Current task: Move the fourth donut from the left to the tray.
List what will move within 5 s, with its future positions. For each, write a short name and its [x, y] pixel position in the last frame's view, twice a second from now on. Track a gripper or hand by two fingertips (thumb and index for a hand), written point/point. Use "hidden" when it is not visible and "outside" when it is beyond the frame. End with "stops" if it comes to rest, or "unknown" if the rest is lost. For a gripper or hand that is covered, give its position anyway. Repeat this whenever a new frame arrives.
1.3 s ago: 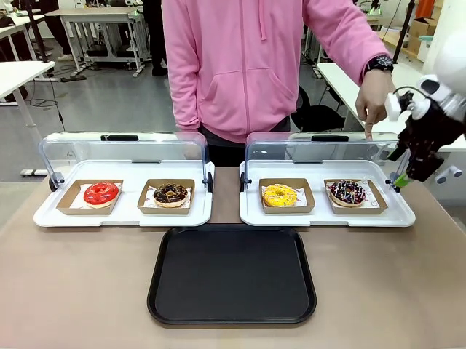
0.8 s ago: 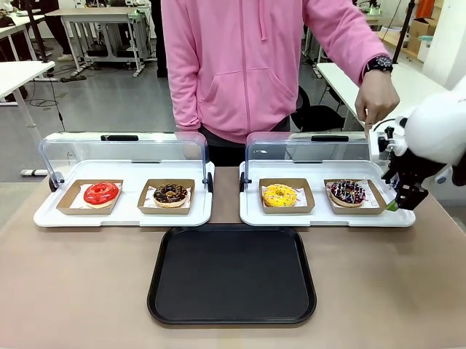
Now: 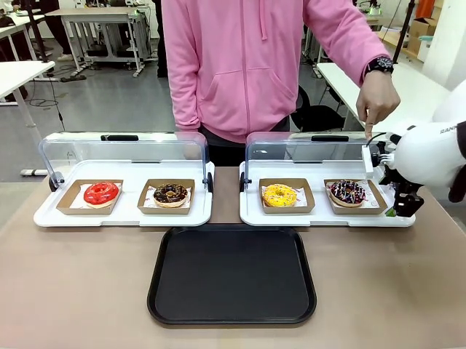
chocolate donut with white drizzle and sprinkles in a cardboard box: [354, 196] [354, 196] [354, 196] [354, 196] [354, 196] [353, 196] [351, 193] [351, 190] [350, 187] [346, 183] [328, 180]
black robot gripper with green fingertips: [387, 214]/[379, 184] [383, 212]/[375, 181] [383, 215]/[374, 183] [380, 215]/[370, 183] [377, 216]/[368, 185] [374, 214]/[367, 192] [371, 211]/[368, 200] [370, 208]/[369, 201] [370, 205]/[369, 198] [366, 202]/[366, 195] [349, 201]/[349, 194]
human hand with wristwatch on the right: [363, 120]/[368, 140] [363, 120]/[368, 140] [362, 120]/[368, 139] [362, 120]/[368, 139] [361, 120]/[368, 139] [362, 120]/[368, 139] [362, 120]/[368, 139] [349, 126]/[355, 143] [317, 140]/[322, 152] [291, 151]/[296, 160] [290, 151]/[294, 160]

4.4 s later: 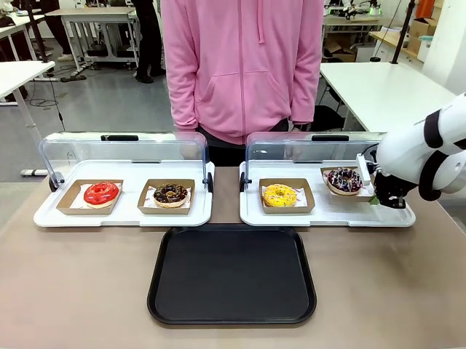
chocolate donut with white drizzle and sprinkles in a cardboard box: [349, 184] [332, 180] [314, 177] [313, 177] [282, 190] [258, 212] [238, 235] [227, 253] [227, 257] stops
black robot gripper with green fingertips: [370, 202]/[369, 196] [352, 201]/[353, 194] [335, 200]/[336, 193] [334, 201]/[335, 193] [300, 215]/[302, 207] [277, 238]/[279, 230] [259, 262]/[260, 254] [248, 280]/[249, 272] [248, 286]/[250, 272] [249, 289]/[250, 262] [252, 285]/[253, 253]

